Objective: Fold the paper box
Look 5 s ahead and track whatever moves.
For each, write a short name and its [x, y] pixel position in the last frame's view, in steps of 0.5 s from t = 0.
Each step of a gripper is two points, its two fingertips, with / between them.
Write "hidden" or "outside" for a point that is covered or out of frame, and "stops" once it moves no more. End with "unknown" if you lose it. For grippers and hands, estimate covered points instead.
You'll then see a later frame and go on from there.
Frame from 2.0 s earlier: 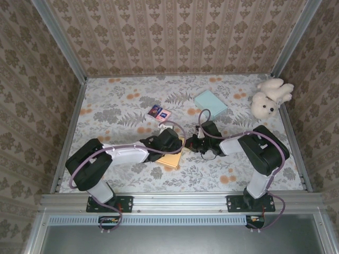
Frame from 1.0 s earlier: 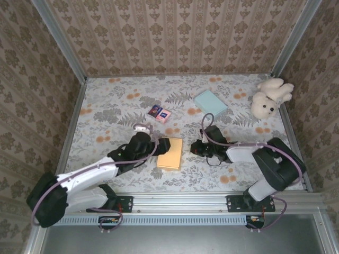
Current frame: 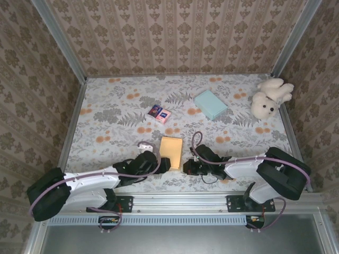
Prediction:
yellow paper box: [170, 153] [171, 152] [172, 151] [173, 150] [174, 148] [173, 149] [173, 149] [173, 149] [174, 148] [177, 146] [172, 142]
robot's left gripper: [152, 161]/[167, 161] [154, 161]/[169, 161] [158, 162]/[173, 163] [162, 160]/[177, 160] [161, 158]/[177, 158] [151, 151]/[167, 149] [144, 163]/[159, 158] [157, 162]/[171, 156] [158, 161]/[171, 154] [159, 153]/[171, 145] [157, 137]/[169, 129]
robot's right gripper: [183, 169]/[183, 169] [180, 169]/[180, 169] [179, 168]/[179, 168] [181, 165]/[181, 165] [181, 164]/[181, 164] [184, 164]/[184, 164] [186, 137]/[197, 133] [182, 136]/[191, 132] [177, 137]/[185, 134] [181, 140]/[189, 138] [182, 142]/[190, 141]

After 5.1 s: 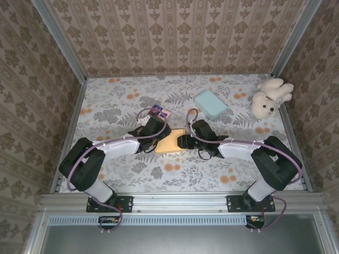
light blue paper box: [211, 105] [211, 105] [211, 105] [209, 105] [205, 106] [193, 113] [193, 123] [196, 124] stops
robot's left gripper: [153, 136]/[165, 128] [143, 132]/[157, 125] [135, 134]/[151, 129] [132, 137]/[148, 132] [132, 136]/[147, 131] [133, 139]/[149, 133] [134, 140]/[149, 135] [128, 135]/[146, 131] [99, 129]/[119, 123] [88, 133]/[107, 125] [89, 132]/[108, 125]
robot's right gripper: [179, 141]/[186, 140] [184, 126]/[195, 126] [201, 95]/[212, 99] [206, 101]/[216, 106] [202, 104]/[211, 105] [191, 116]/[198, 114] [194, 126]/[200, 122] [201, 119]/[210, 117] [240, 125]/[258, 130] [227, 124]/[243, 124] [217, 121]/[231, 119]

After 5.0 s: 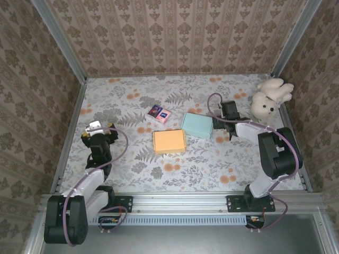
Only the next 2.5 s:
robot's left gripper: [89, 132]/[107, 125] [92, 128]/[111, 123] [106, 126]/[124, 127] [104, 119]/[122, 119] stops
robot's right gripper: [217, 121]/[231, 119] [213, 117]/[227, 114] [227, 119]/[244, 119] [227, 120]/[246, 120] [227, 117]/[245, 117] [227, 117]/[245, 117]

